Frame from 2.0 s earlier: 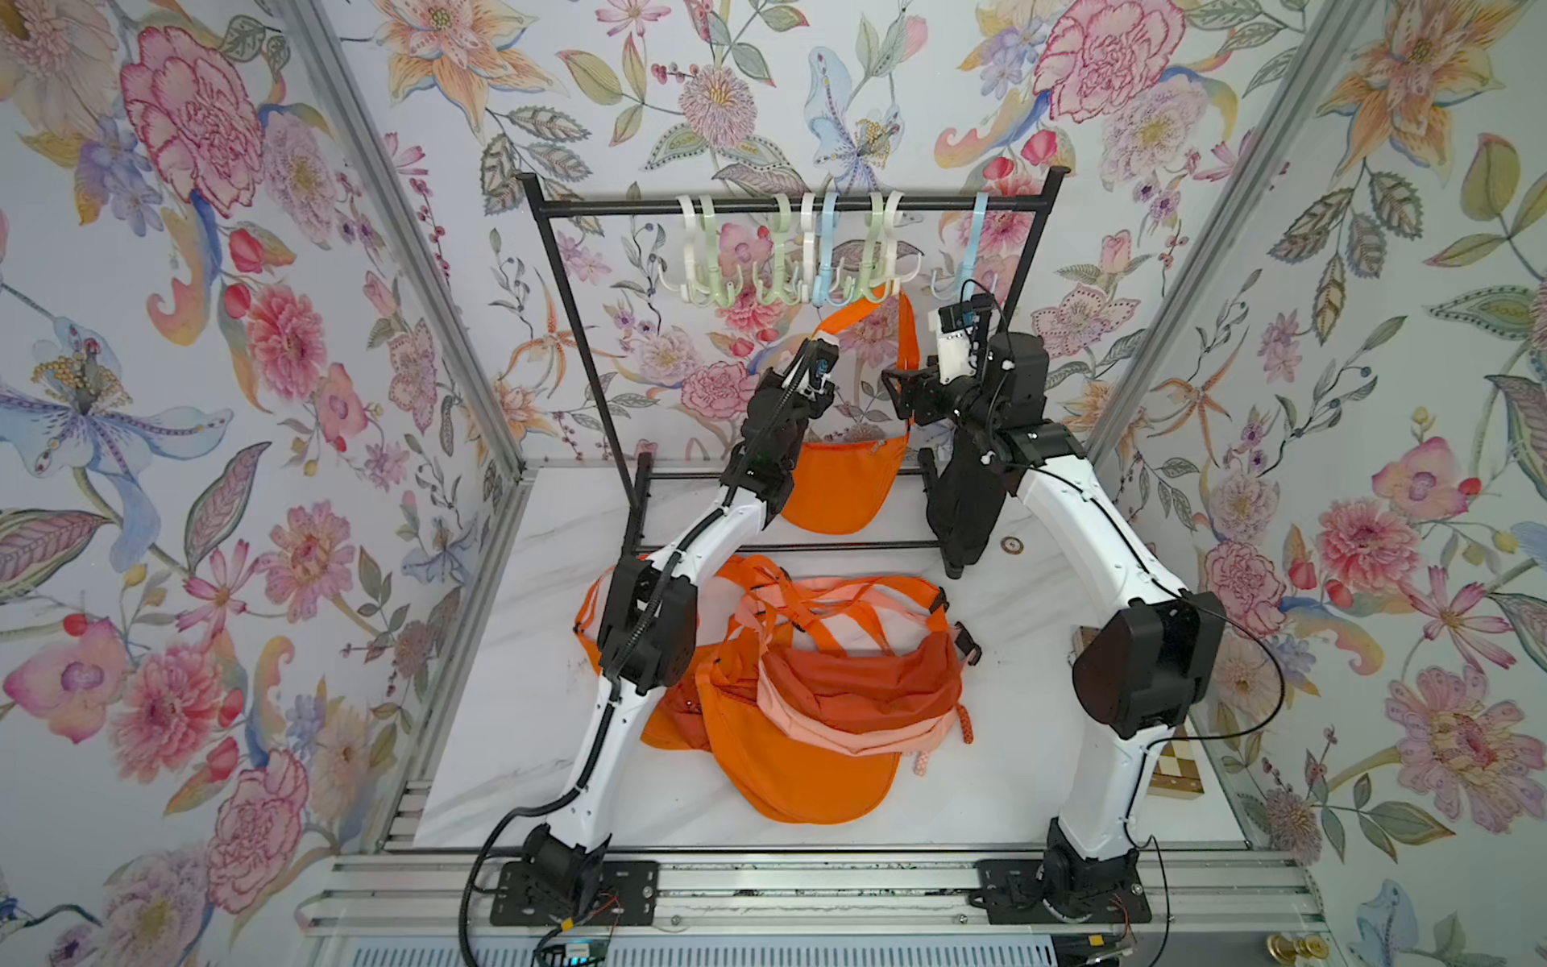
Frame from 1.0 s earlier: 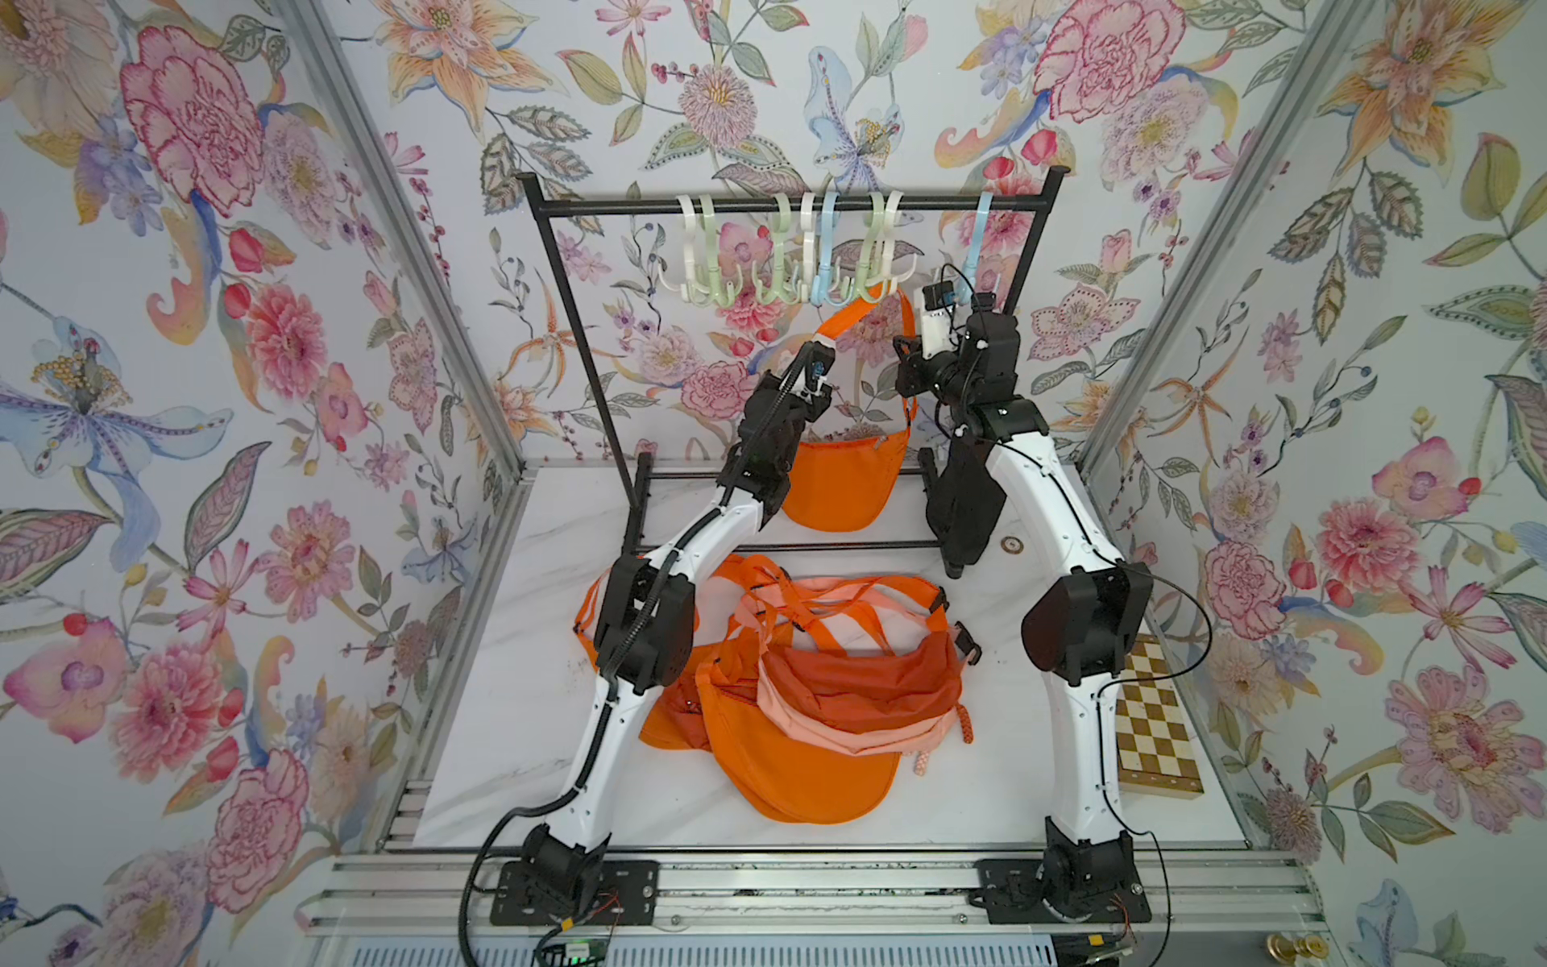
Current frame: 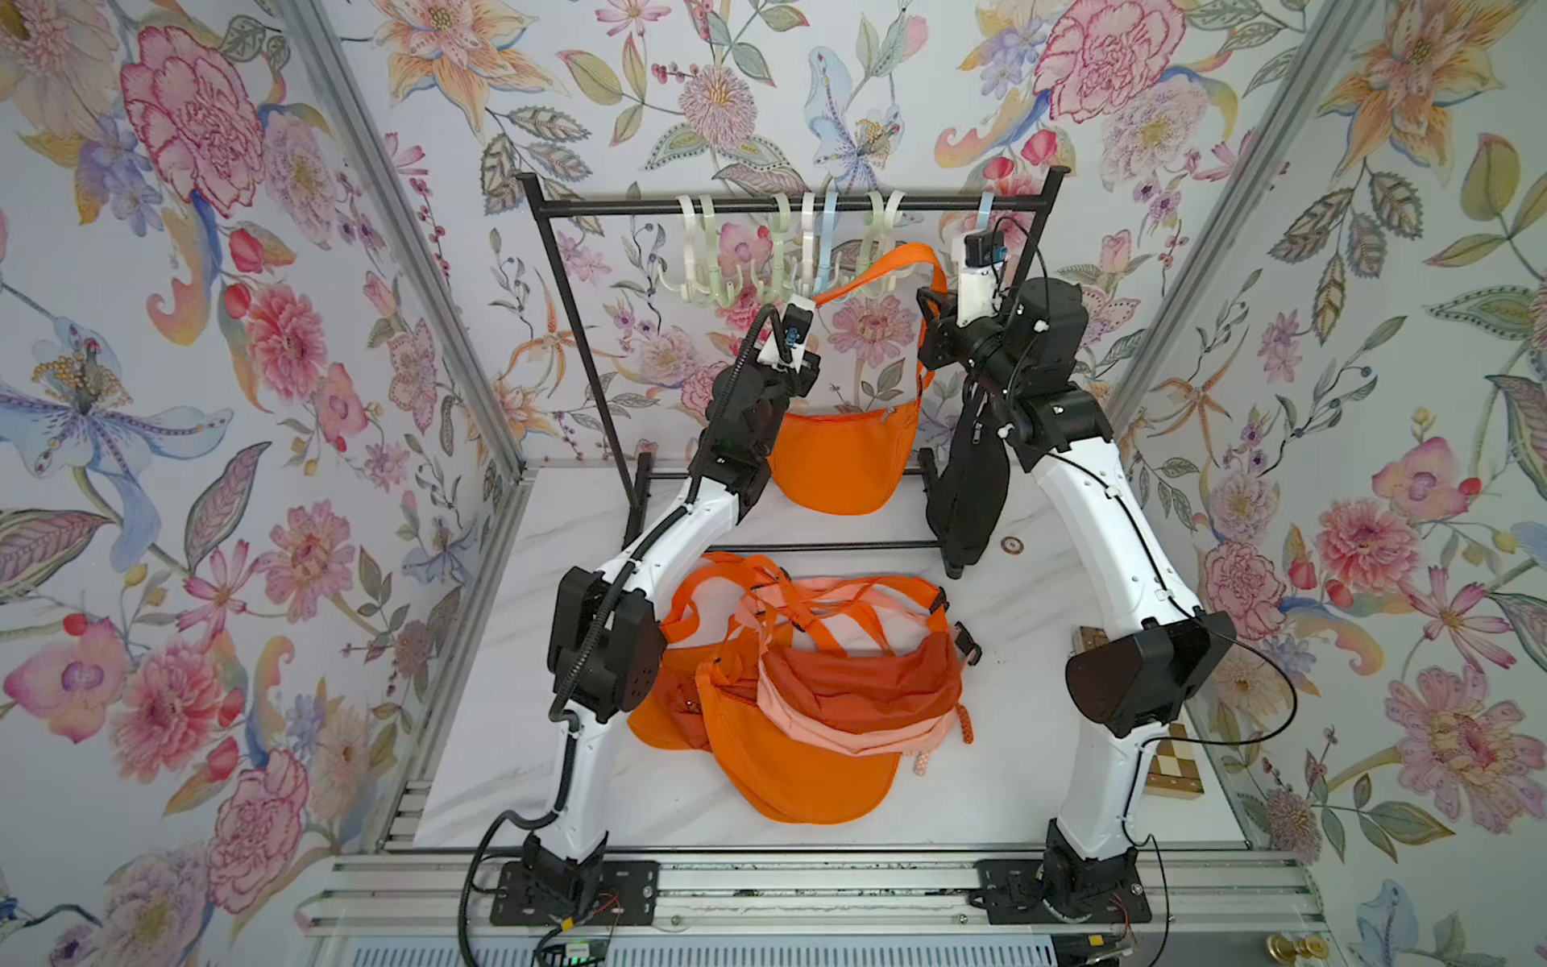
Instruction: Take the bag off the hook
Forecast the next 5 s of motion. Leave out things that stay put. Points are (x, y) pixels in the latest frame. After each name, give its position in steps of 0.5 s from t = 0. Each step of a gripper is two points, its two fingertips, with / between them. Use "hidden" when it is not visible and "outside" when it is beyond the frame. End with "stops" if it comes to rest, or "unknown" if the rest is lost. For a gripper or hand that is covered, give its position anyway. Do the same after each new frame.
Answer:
orange sling bag: (848, 438) (862, 476) (903, 550) (937, 632) (945, 656) (967, 645) (974, 661) (960, 694) (947, 720) stops
robot's left gripper: (794, 307)/(797, 308) (795, 339)/(799, 341) (817, 409)/(821, 412) (874, 527)/(877, 530) (901, 574)/(904, 576) (924, 545)/(927, 547) (985, 589)/(988, 593) (971, 613)/(974, 617) (886, 574)/(889, 576) (860, 576)/(866, 580) (836, 565)/(872, 584)
robot's right gripper: (919, 293)/(920, 293) (951, 317)/(952, 316) (1030, 386)/(1031, 386) (1091, 492)/(1092, 491) (1045, 542)/(1047, 542) (1081, 502)/(1083, 502) (1168, 533)/(1170, 533) (1096, 581)/(1098, 581) (1020, 573)/(1021, 573) (965, 580)/(978, 584) (943, 568)/(977, 576)

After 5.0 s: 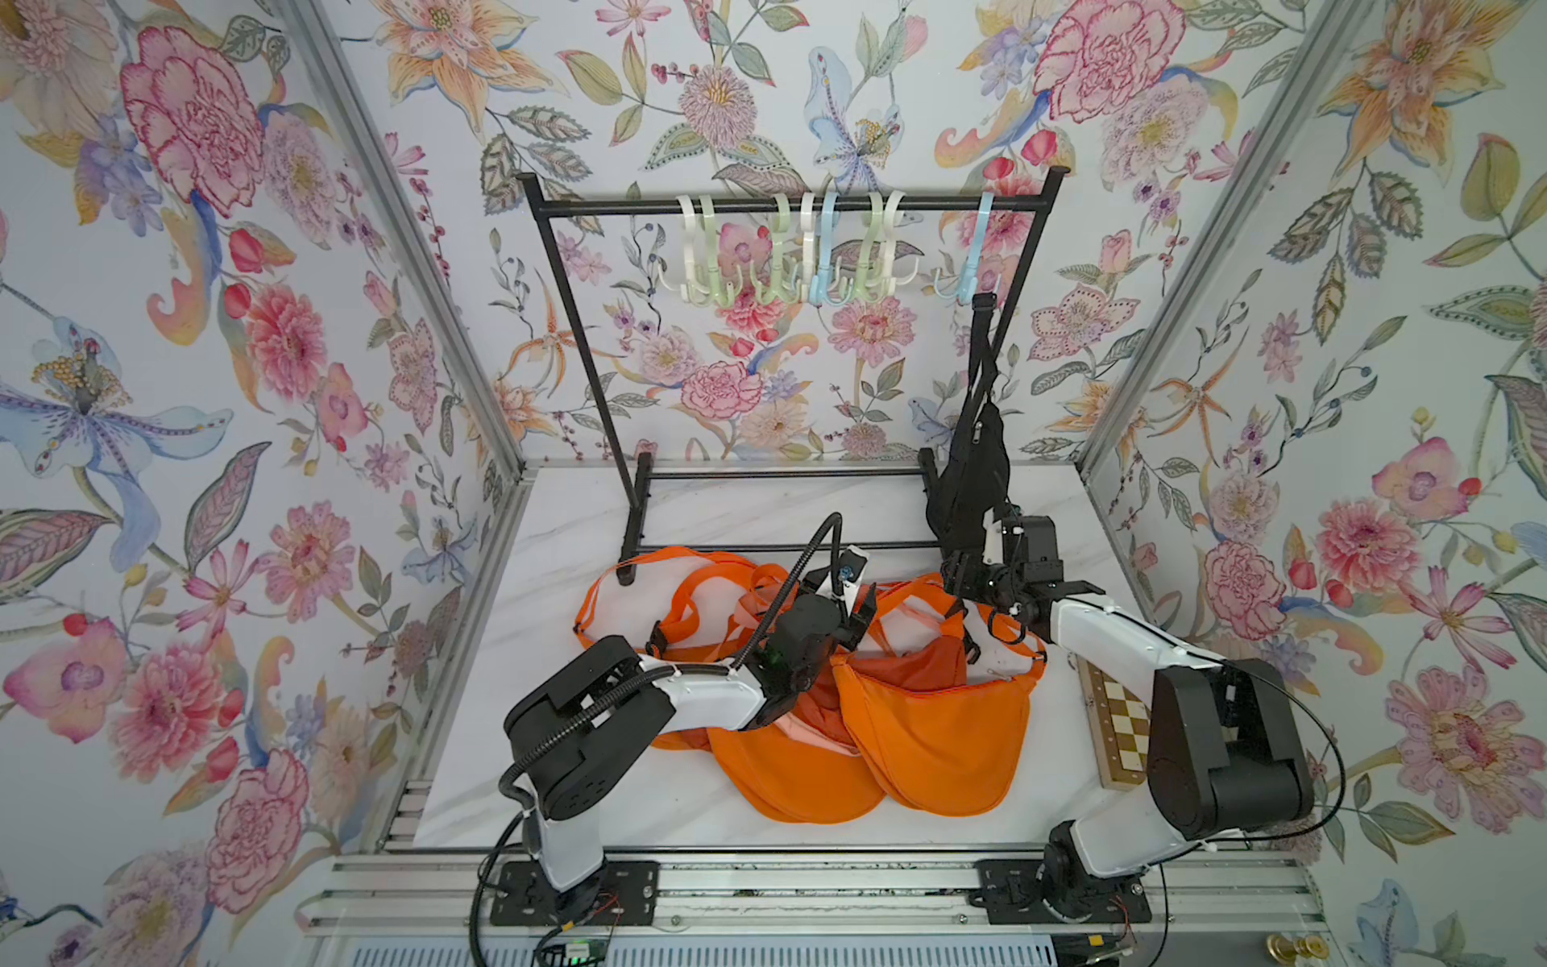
black sling bag: (972, 469) (972, 469) (972, 469) (962, 469) (917, 475) (804, 476) (796, 479) (811, 478) stops
light blue hook: (972, 249) (972, 249) (972, 249) (962, 247) (925, 247) (841, 245) (819, 244) stops
set of pastel hooks: (793, 251) (793, 251) (793, 251) (793, 251) (789, 251) (736, 251) (720, 251) stops
robot's left gripper: (836, 565)/(872, 584) (779, 534)/(847, 563) (732, 547)/(804, 576) (720, 551)/(793, 579) (703, 547)/(778, 574) (675, 548)/(754, 572) (689, 539)/(766, 563) (693, 481)/(766, 494) (740, 401)/(804, 421) (739, 373)/(787, 388) (770, 374)/(772, 375)
robot's right gripper: (943, 568)/(977, 576) (960, 503)/(1011, 512) (953, 368)/(999, 376) (927, 372)/(929, 372) (849, 380)/(849, 380) (774, 384)/(774, 383) (742, 407)/(779, 401) (783, 413)/(827, 401) (881, 402)/(920, 393) (877, 409)/(912, 400) (849, 374)/(879, 360)

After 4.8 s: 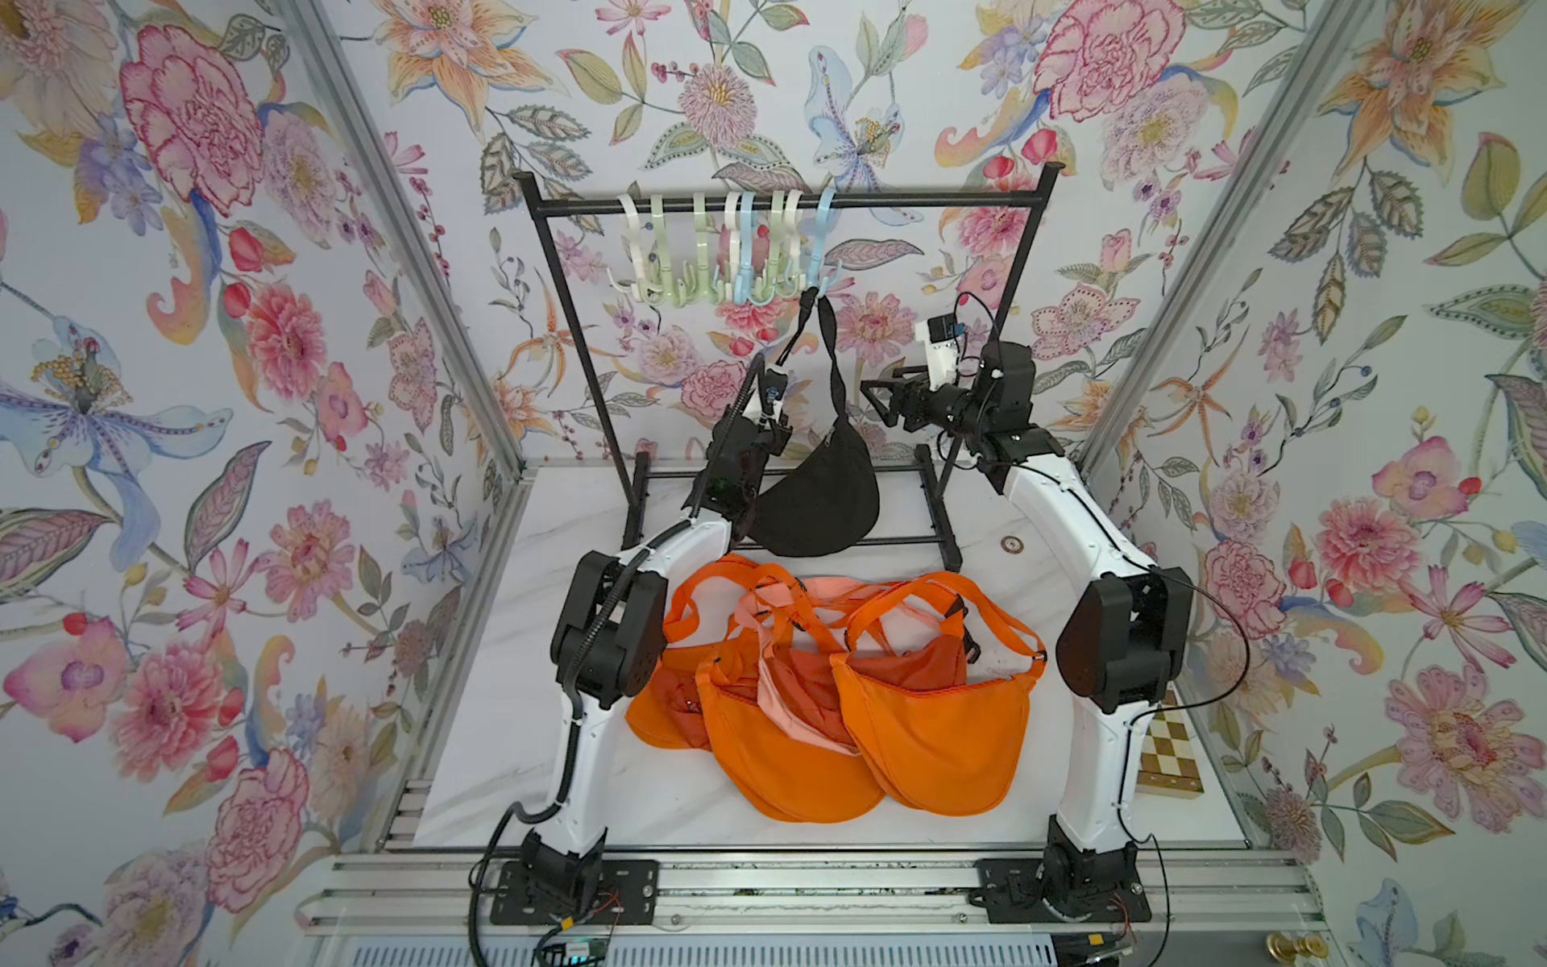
black sling bag: (815, 476) (813, 475) (811, 473) (809, 468) (808, 450) (815, 429) (795, 458) (747, 516) (690, 613) (649, 710) (648, 722)
robot's left gripper: (762, 383)/(772, 387) (771, 372)/(773, 373) (771, 364)/(773, 365) (766, 370)/(768, 371) (751, 344)/(753, 345) (750, 292)/(752, 293) (735, 307)/(737, 309) (662, 344)/(666, 345) (544, 415)/(548, 415) (483, 532)/(487, 532) (519, 568)/(522, 568)
robot's right gripper: (862, 386)/(892, 374) (828, 380)/(859, 363) (816, 360)/(843, 348) (828, 361)/(829, 361) (855, 337)/(856, 337) (874, 290)/(875, 290) (857, 330)/(858, 329) (837, 390)/(838, 389) (770, 518)/(770, 517) (708, 651)/(708, 649) (684, 689)/(684, 688)

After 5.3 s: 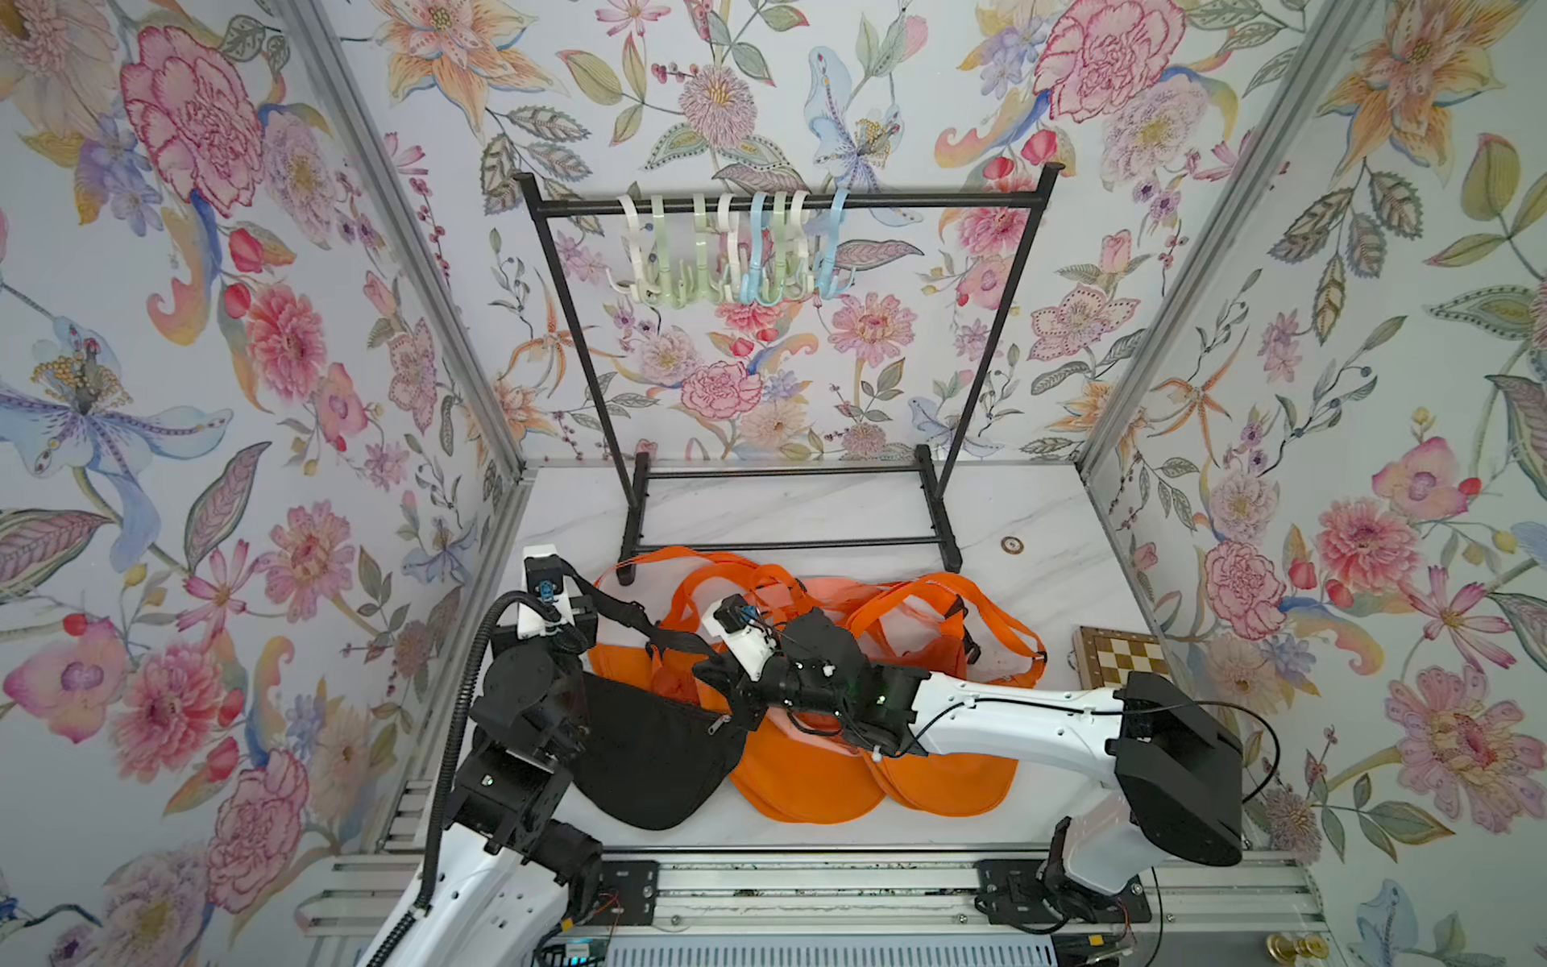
robot's left gripper: (536, 563)/(539, 563) (562, 551)/(565, 551) (563, 537)/(566, 537) (569, 523)/(586, 523) (553, 511)/(617, 513) (567, 527)/(630, 538) (566, 572)/(630, 586) (530, 510)/(609, 518) (542, 579)/(613, 577) (559, 587)/(623, 586) (566, 578)/(627, 579)
robot's right gripper: (694, 671)/(695, 670) (709, 637)/(710, 636) (707, 613)/(707, 613) (707, 587)/(713, 583) (704, 586)/(725, 570) (707, 557)/(732, 537) (720, 564)/(745, 542) (791, 519)/(828, 493) (995, 576)/(1059, 585) (1029, 609)/(1093, 628) (999, 578)/(1061, 589)

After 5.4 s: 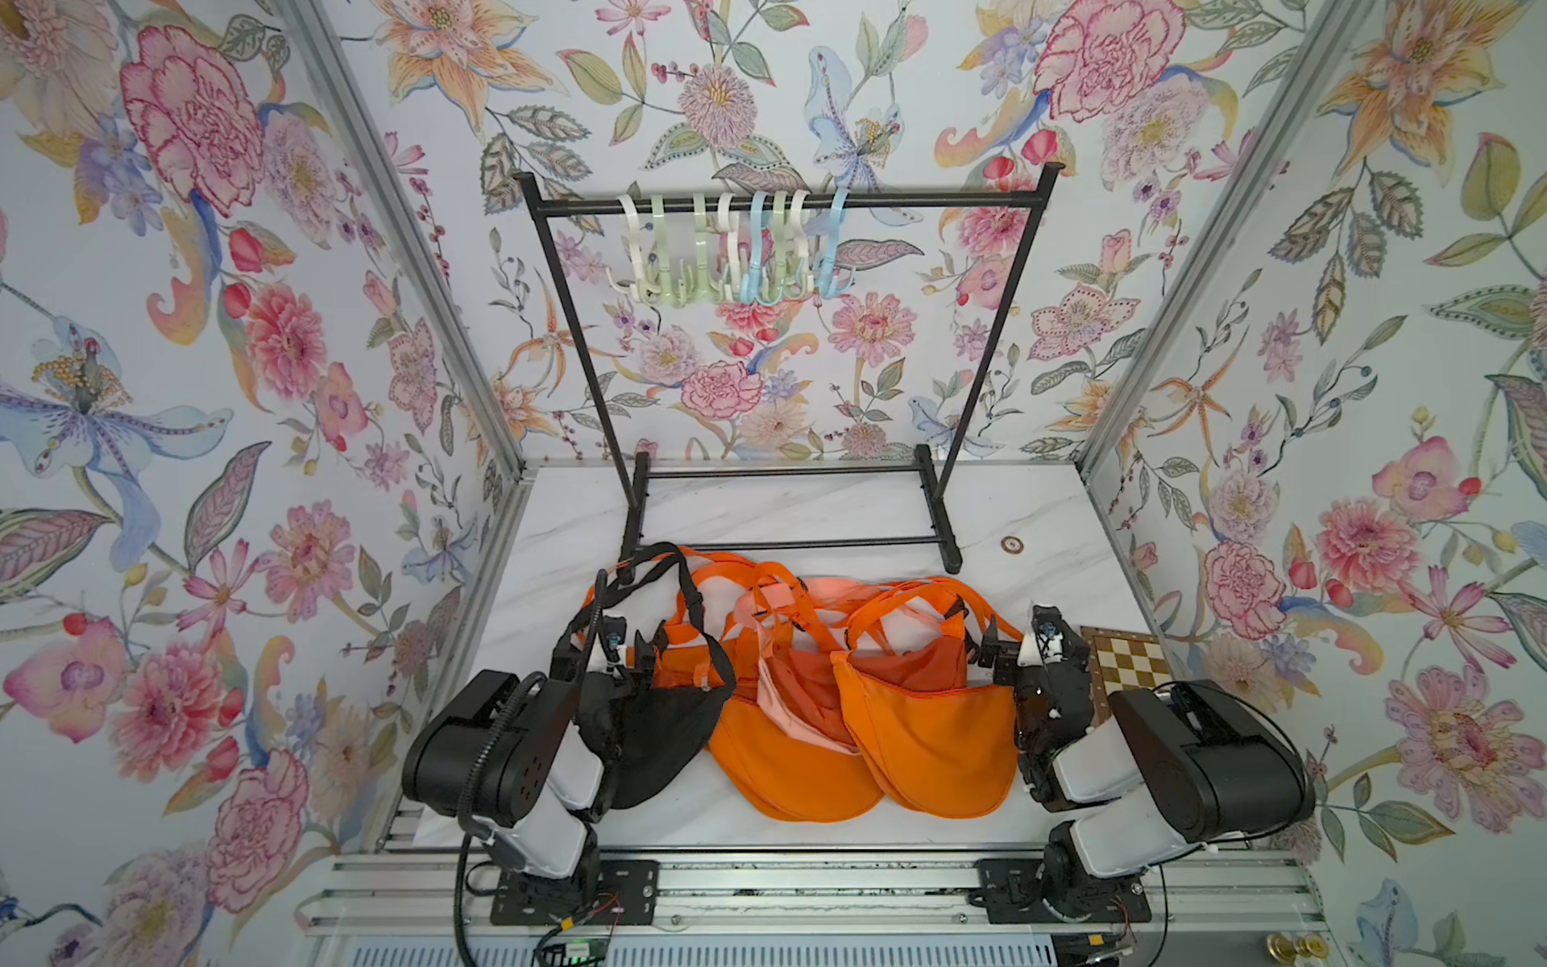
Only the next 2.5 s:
robot's left gripper: (572, 630)/(635, 635) (554, 582)/(619, 581) stops
robot's right gripper: (994, 619)/(1059, 625) (1003, 577)/(1066, 583) (994, 588)/(1055, 592) stops

